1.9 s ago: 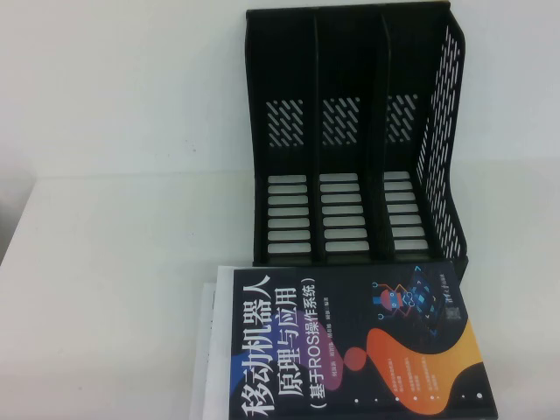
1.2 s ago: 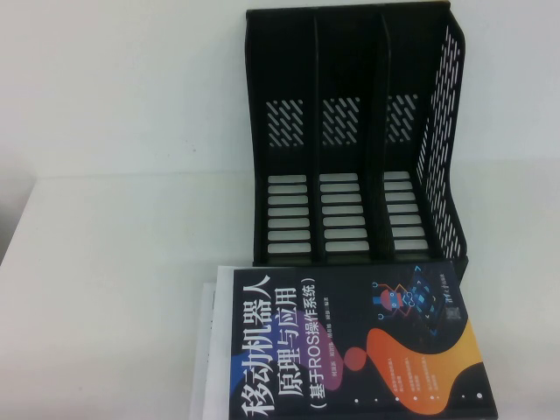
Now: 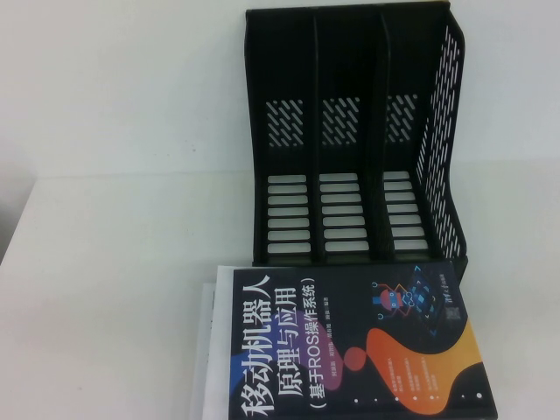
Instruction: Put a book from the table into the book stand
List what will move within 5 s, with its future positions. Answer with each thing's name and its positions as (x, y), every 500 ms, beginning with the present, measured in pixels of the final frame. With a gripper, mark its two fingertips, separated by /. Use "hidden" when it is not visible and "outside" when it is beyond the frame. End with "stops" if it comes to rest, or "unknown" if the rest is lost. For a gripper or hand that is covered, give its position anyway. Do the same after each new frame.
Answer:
dark blue robotics book: (352, 341) (352, 341) (348, 341) (332, 340) (306, 340) (263, 337) (255, 337) (253, 336) (253, 331) (254, 299) (219, 223)
robot's left gripper: outside (68, 344)/(68, 344) (148, 310)/(148, 310) (166, 321)/(166, 321) (185, 309)/(193, 299) (119, 317)/(136, 283) (135, 340)/(147, 304) (173, 359)/(189, 326) (182, 341)/(189, 327) (176, 279)/(181, 267) (145, 192)/(153, 182)
robot's right gripper: outside outside (488, 340)/(488, 340) (455, 345)/(456, 345) (429, 349)/(430, 349) (383, 338)/(383, 338) (376, 339)/(377, 339) (372, 341)/(372, 341) (371, 341)/(371, 341) (383, 342)/(383, 342) (387, 346)/(387, 345)

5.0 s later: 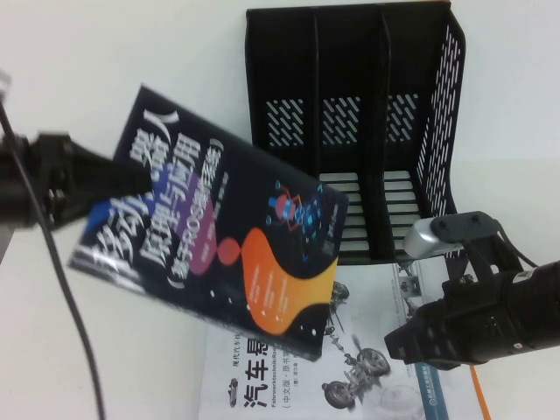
dark blue robotics book: (219, 223) (238, 142) (254, 129) (235, 111) (223, 117) (259, 136) (283, 147) (281, 142) (280, 133) (280, 124) (290, 101)
robot's left gripper: (145, 192)/(153, 182) (167, 69)/(180, 58) (197, 55)/(211, 45) (179, 38)/(194, 29) (165, 54)/(181, 47) outside (236, 20)/(236, 20) (222, 90)/(264, 85) (249, 105)/(281, 99) (262, 94)/(271, 92) (301, 30)/(311, 28)
robot's right gripper: (387, 346)/(387, 345) (459, 315)/(459, 314) outside outside outside outside outside outside outside outside outside

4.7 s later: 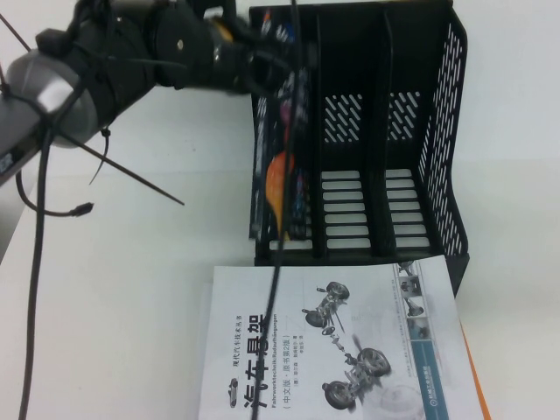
dark blue robotics book: (280, 121) (296, 88) (312, 54) (318, 47) (307, 27) (295, 18) (291, 39) (288, 68) (252, 58) (283, 78) (295, 89)
black plastic book stand: (358, 140) (364, 140) (370, 141) stops
robot's left gripper: (274, 66)/(284, 64) (311, 25)/(321, 24) outside outside outside outside outside outside outside outside (272, 16)/(281, 14)
robot's right gripper: outside outside (440, 266)/(440, 266) (244, 152)/(244, 152) (215, 125)/(215, 125) (236, 112)/(237, 112) (300, 50)/(300, 50) outside outside outside outside

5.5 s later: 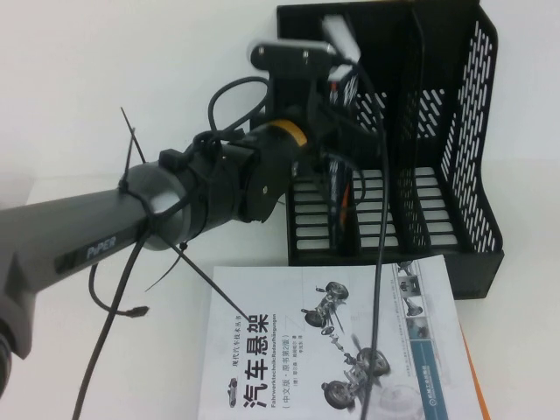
dark blue robotics book: (340, 136) (338, 142) (316, 146) stops
robot's left gripper: (344, 109)/(353, 110) (335, 130)/(358, 132) (282, 31)/(336, 32) outside outside outside outside (18, 270)/(18, 270) (17, 275)/(17, 275) outside outside
robot's right gripper: outside outside outside outside (529, 304)/(529, 304) outside outside outside outside stops

